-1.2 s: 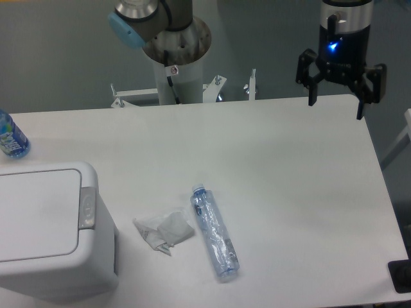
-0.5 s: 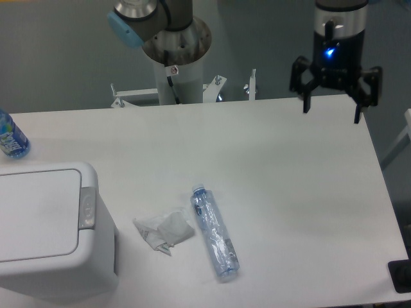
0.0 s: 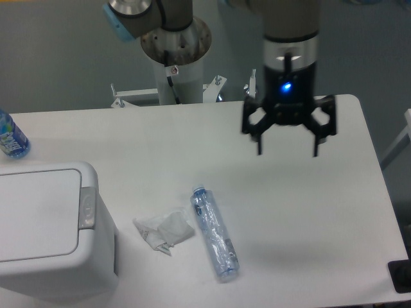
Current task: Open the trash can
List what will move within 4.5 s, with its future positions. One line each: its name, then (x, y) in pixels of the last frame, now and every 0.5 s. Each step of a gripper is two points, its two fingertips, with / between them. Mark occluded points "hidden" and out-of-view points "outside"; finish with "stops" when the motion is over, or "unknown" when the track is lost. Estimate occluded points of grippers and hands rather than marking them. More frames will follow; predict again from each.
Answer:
gripper: (315, 155)/(263, 154) (222, 189)/(171, 188) (172, 209)/(120, 205) (153, 216)/(100, 212) (143, 216)/(90, 211) (139, 216)/(87, 211) (139, 218)/(87, 213) (140, 220)/(88, 215) (186, 212)/(127, 209) (298, 176)/(241, 178)

